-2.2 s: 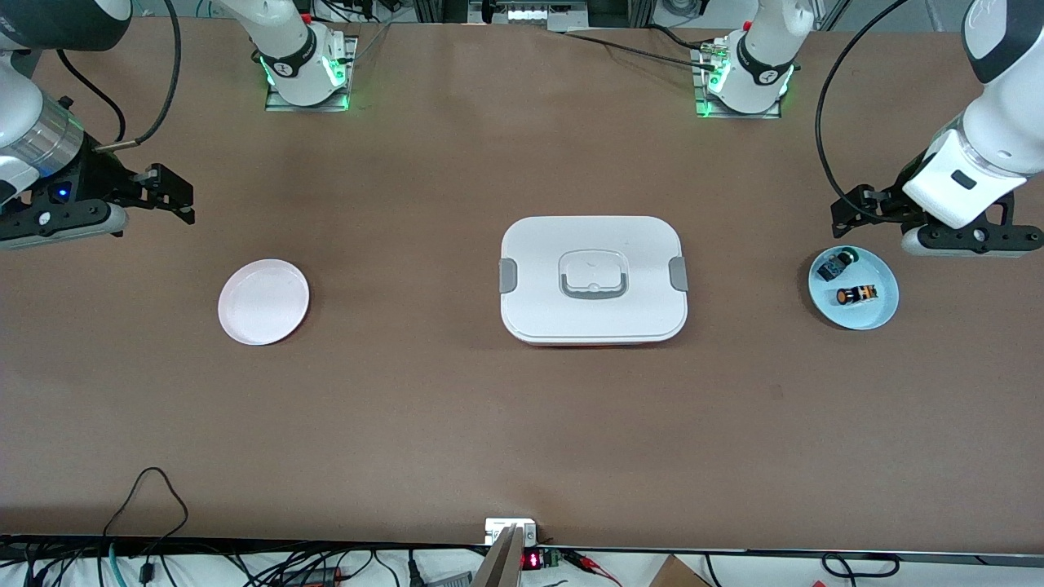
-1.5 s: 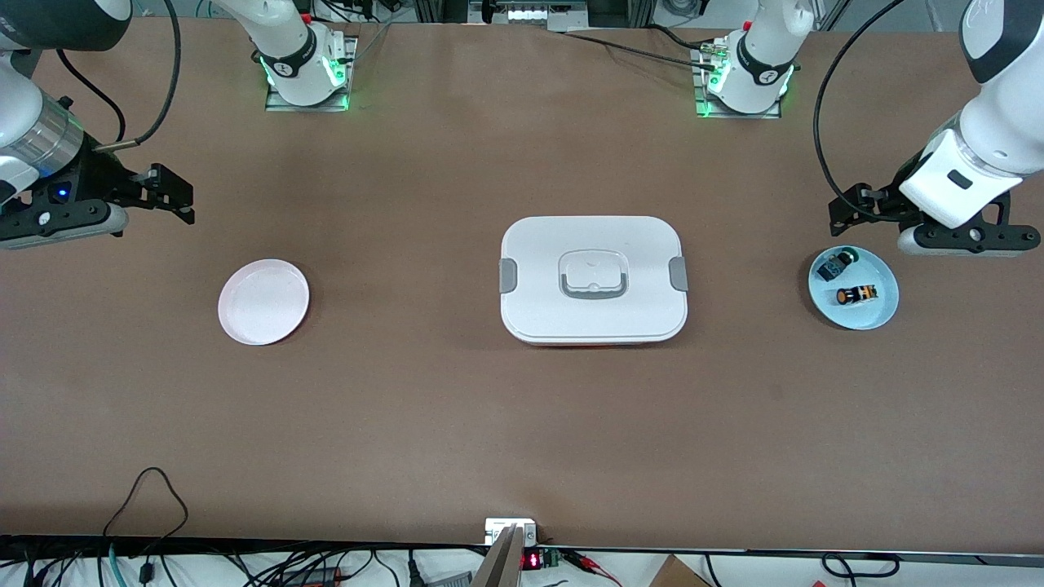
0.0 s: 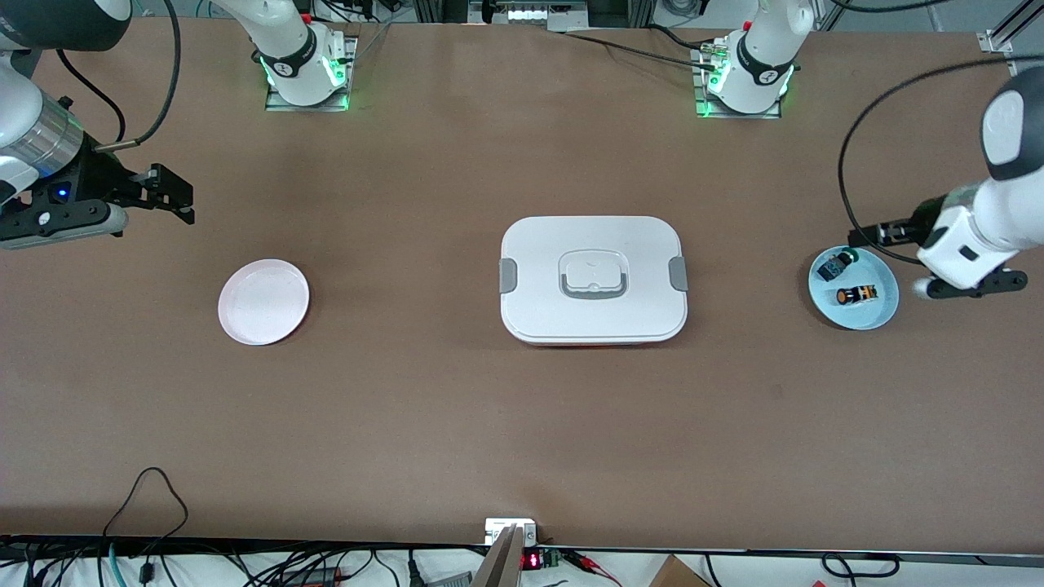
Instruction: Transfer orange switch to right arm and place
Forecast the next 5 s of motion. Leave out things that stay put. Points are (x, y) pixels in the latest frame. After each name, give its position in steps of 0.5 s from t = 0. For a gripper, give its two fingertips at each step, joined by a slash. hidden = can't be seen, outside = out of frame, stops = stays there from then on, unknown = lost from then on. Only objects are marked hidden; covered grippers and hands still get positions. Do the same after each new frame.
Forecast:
orange and black switch: (856, 295) (856, 295) (856, 295) (856, 295) (856, 295) (853, 293) (852, 294) (862, 294) (855, 293) (784, 295) (650, 285)
robot's left gripper: (849, 241)/(904, 235) (880, 282)/(932, 280) (854, 293)/(899, 290) (844, 294)/(884, 290) (835, 294)/(874, 290) (834, 300)/(873, 297) (835, 301)/(864, 299) (846, 300)/(876, 300) (847, 299)/(880, 304) (763, 295)/(784, 309) (634, 272)/(640, 305)

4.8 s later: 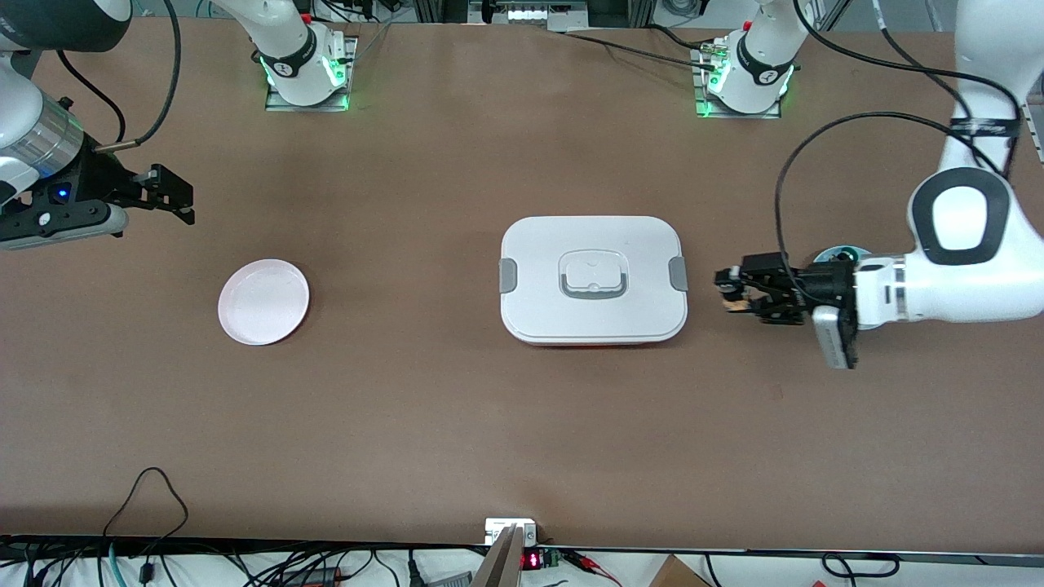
orange and black switch: (736, 290) (568, 280) (499, 271) (493, 271) (493, 271) (493, 271) (493, 271) (493, 271) (493, 271) (491, 271) (483, 272)
robot's left gripper: (713, 280)/(725, 305) (545, 256)/(552, 295) (489, 246)/(488, 289) (484, 246)/(482, 290) stops
robot's right gripper: (123, 231)/(189, 220) (124, 231)/(189, 220) (122, 234)/(188, 223) (122, 243)/(189, 230) (254, 248)/(291, 219) (377, 279)/(380, 266) (471, 287)/(469, 284) (506, 282)/(507, 278) (505, 285)/(506, 283) stops

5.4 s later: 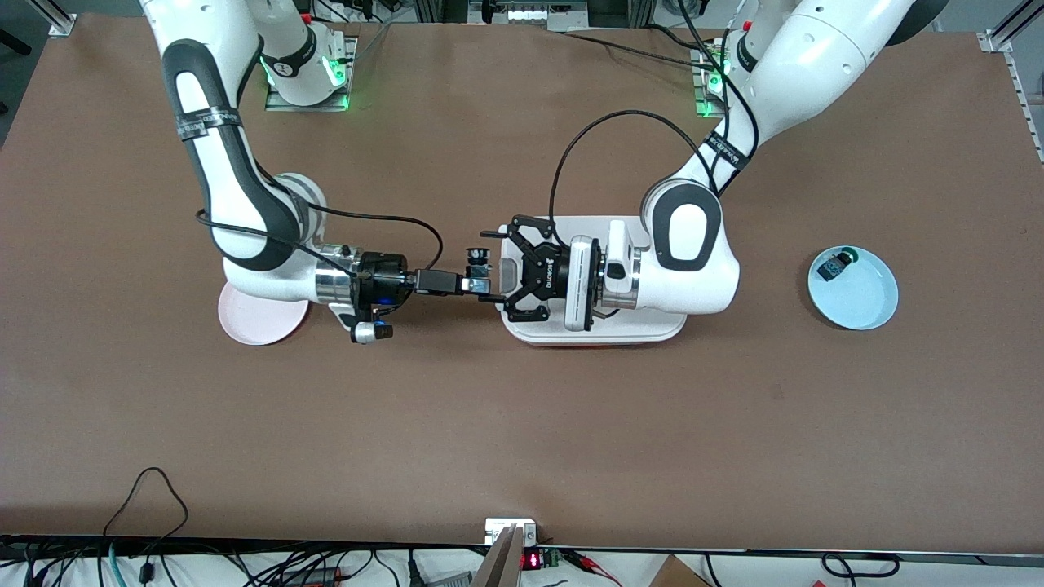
orange and black switch: (478, 272) (387, 287) (289, 301) (248, 316) (257, 310) stops
robot's left gripper: (480, 236)/(478, 294) (513, 225)/(504, 282) (568, 206)/(564, 259) (669, 205)/(679, 252) (726, 210)/(761, 249) (735, 203)/(789, 229) (782, 199)/(848, 214) (867, 223)/(936, 223) (891, 222)/(954, 218) (877, 212)/(941, 211) (875, 211)/(939, 211)
robot's right gripper: (492, 287)/(491, 285) (398, 300)/(403, 297) (282, 307)/(298, 300) (238, 338)/(256, 331) (252, 329)/(268, 323) (253, 319)/(271, 313) (229, 327)/(272, 311) (179, 291)/(232, 273) (136, 236)/(196, 219) (133, 217)/(195, 203) (132, 219)/(195, 205)

